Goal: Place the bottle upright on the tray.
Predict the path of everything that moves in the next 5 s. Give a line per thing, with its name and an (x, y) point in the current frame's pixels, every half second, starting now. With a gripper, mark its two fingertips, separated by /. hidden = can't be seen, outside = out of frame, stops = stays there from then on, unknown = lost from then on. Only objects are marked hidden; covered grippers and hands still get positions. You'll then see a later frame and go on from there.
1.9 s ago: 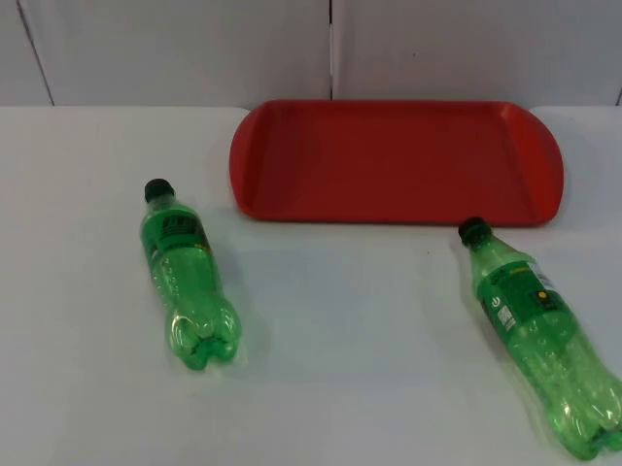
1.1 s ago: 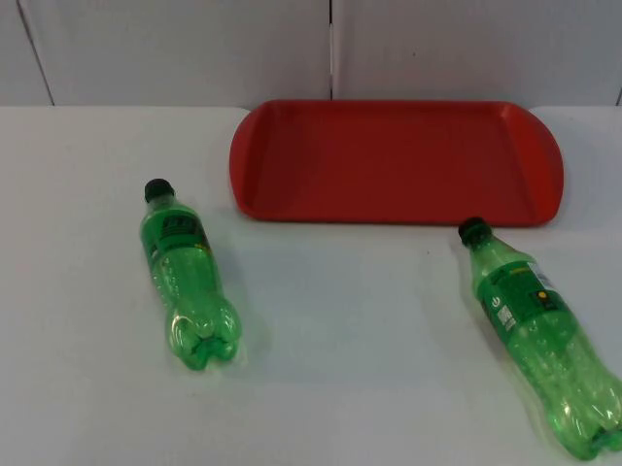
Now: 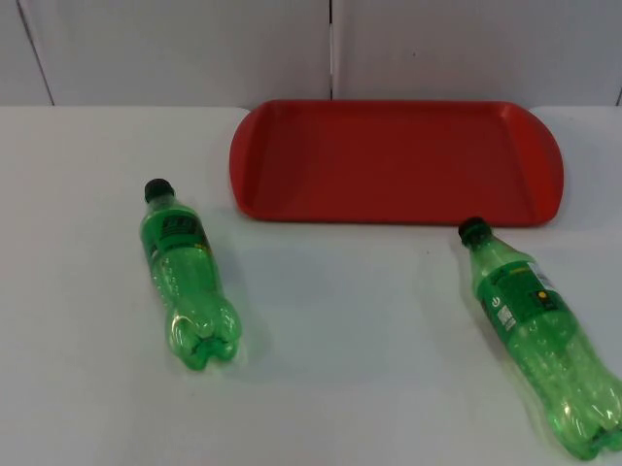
robot's left gripper: outside outside outside outside outside outside outside/(61, 51) (61, 129)/(159, 103) (100, 206)/(193, 179) (120, 224)/(209, 199) (132, 256)/(216, 234)

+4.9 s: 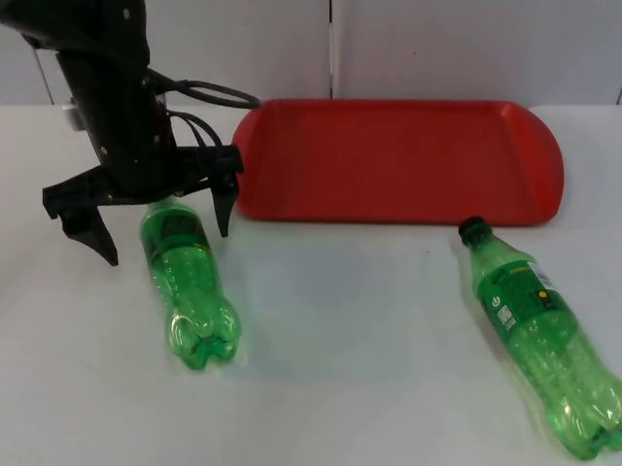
green plastic soda bottle: (187, 277) (188, 276) (189, 276) (193, 275) (196, 148) hidden hidden hidden (303, 4) (338, 33) (356, 51)
robot's left gripper: (127, 253)/(212, 230) (139, 271)/(220, 251) (151, 272)/(208, 259) (171, 273)/(214, 260) (185, 175)/(227, 163) outside outside outside outside outside outside/(395, 3)

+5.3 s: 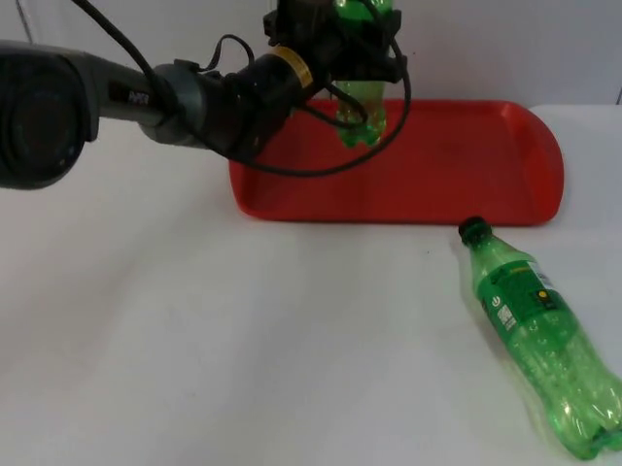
green plastic soda bottle: (363, 59) (362, 82) stops
robot's left gripper: (361, 8)/(395, 19) (360, 35)/(393, 46) (358, 35)/(395, 47) (357, 32)/(398, 45) (350, 29)/(410, 50) (351, 16)/(413, 39) (359, 31)/(418, 52) (350, 34)/(409, 53) (322, 57)/(383, 75) (291, 67)/(357, 86) (188, 25)/(268, 48)

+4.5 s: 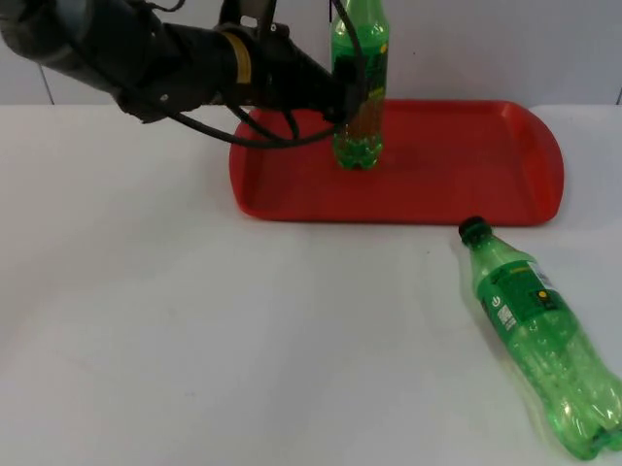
robot's left gripper: (291, 67)/(357, 86) (188, 25)/(268, 48) (96, 6)/(196, 20) outside outside outside (54, 9)/(182, 24) outside/(92, 68) outside outside outside

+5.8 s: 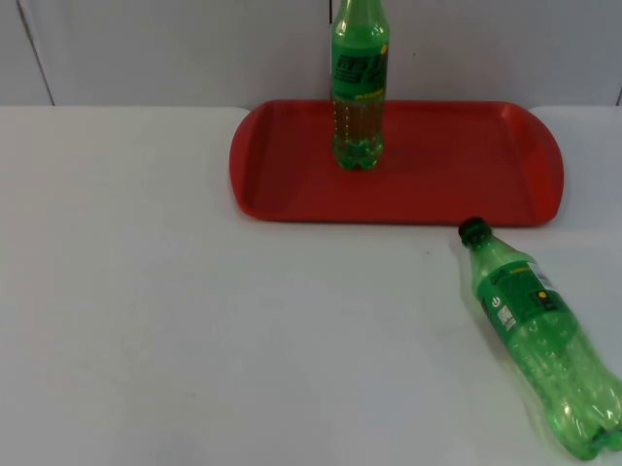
robot's right gripper: outside outside outside outside outside outside outside outside outside (509, 216)/(595, 196) (492, 277)/(575, 259)

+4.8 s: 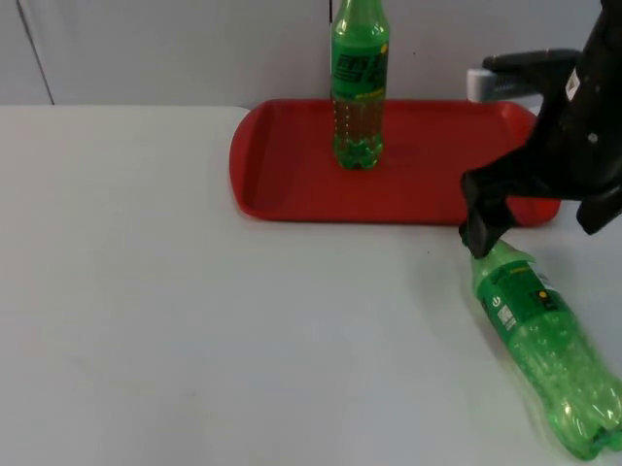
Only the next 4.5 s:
green plastic soda bottle: (544, 340) (544, 340) (544, 340) (545, 339) (549, 337) (553, 336) (553, 336) (546, 282) (549, 142) (545, 28)
robot's right gripper: (488, 243)/(571, 224) (490, 301)/(571, 281) (472, 294)/(551, 276) (470, 310)/(546, 292) (481, 311)/(537, 298) (485, 309)/(531, 297) (485, 309)/(531, 297) (487, 258)/(535, 247) (506, 108)/(557, 95) outside

